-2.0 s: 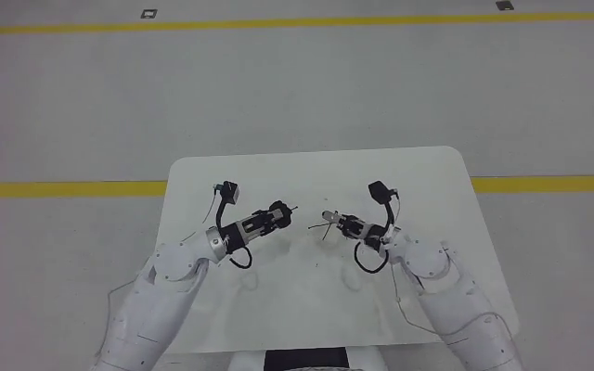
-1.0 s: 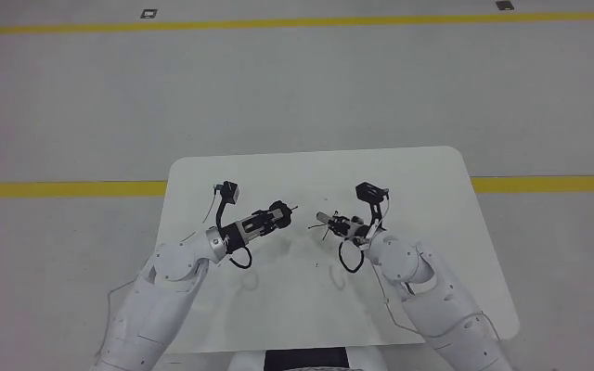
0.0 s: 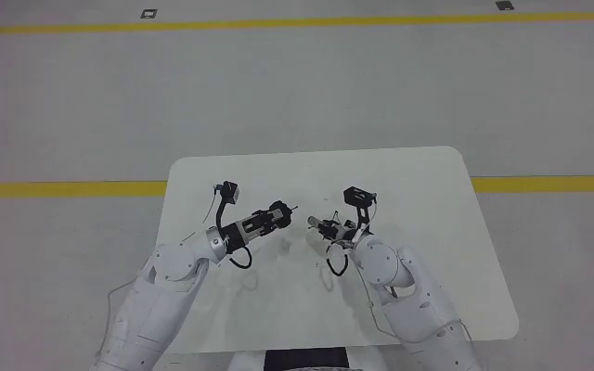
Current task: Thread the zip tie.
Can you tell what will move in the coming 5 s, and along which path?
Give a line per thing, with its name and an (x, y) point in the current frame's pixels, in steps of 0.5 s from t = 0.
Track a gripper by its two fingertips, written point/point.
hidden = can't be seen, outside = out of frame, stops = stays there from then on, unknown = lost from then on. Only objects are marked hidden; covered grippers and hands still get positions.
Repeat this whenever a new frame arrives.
right gripper: (309, 219)/(320, 228) (314, 222)/(323, 229) (319, 224)/(325, 229) (318, 223)/(324, 229) (316, 223)/(323, 228) (314, 222)/(321, 227) (311, 222)/(319, 227) (316, 222)/(322, 227) stops

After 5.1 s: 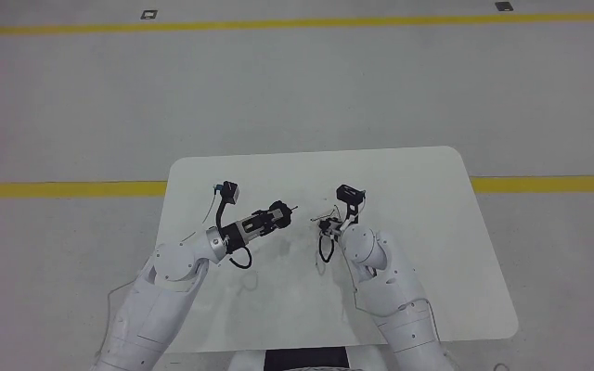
black zip tie: (291, 211) (291, 211) (284, 208) (277, 205) (268, 202) (257, 199) stops
left gripper: (285, 211)/(288, 215) (285, 211)/(288, 215) (278, 208)/(281, 213) (272, 205)/(274, 210) (264, 203)/(266, 207) (252, 201)/(255, 206) stops
right gripper: (318, 221)/(324, 224) (323, 221)/(327, 225) (321, 218)/(327, 224) (318, 215)/(327, 223) (316, 212)/(327, 223) (313, 213)/(325, 223) (306, 219)/(318, 226) (305, 221)/(317, 227) (310, 220)/(319, 226) (312, 221)/(319, 227) (315, 222)/(321, 227)

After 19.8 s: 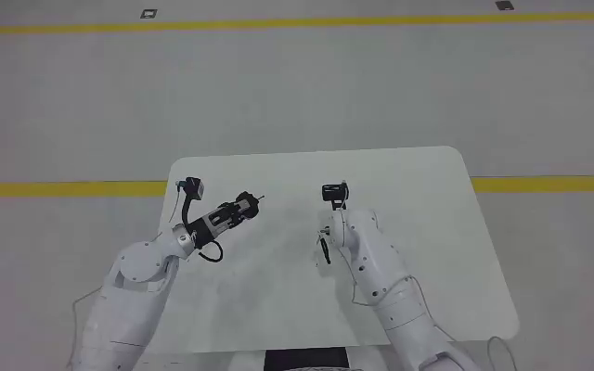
black zip tie: (257, 199) (257, 199) (257, 199) (257, 199) (257, 199) (258, 200) (259, 200) (261, 200) (266, 201) (271, 202) (274, 202)
black zip tie: (322, 230) (320, 230) (318, 231) (322, 229) (335, 223) (348, 213) (343, 202) (338, 191) (330, 187) (321, 184) (315, 181)
bent black zip tie: (321, 242) (320, 242) (318, 243) (321, 242) (333, 235) (346, 228) stops
left gripper: (252, 201)/(255, 206) (252, 201)/(255, 206) (252, 201)/(255, 206) (252, 201)/(255, 206) (252, 201)/(255, 206) (253, 201)/(256, 206) (255, 202)/(257, 206) (256, 202)/(259, 207) (261, 203)/(264, 207) (266, 204)/(269, 208) (269, 204)/(272, 209)
right gripper: (319, 230)/(324, 233) (317, 230)/(322, 233) (315, 229)/(320, 233) (319, 228)/(323, 231) (333, 223)/(337, 226) (346, 211)/(349, 215) (342, 200)/(344, 205) (339, 188)/(340, 194) (330, 185)/(331, 191) (322, 182)/(322, 187) (315, 179)/(316, 185)

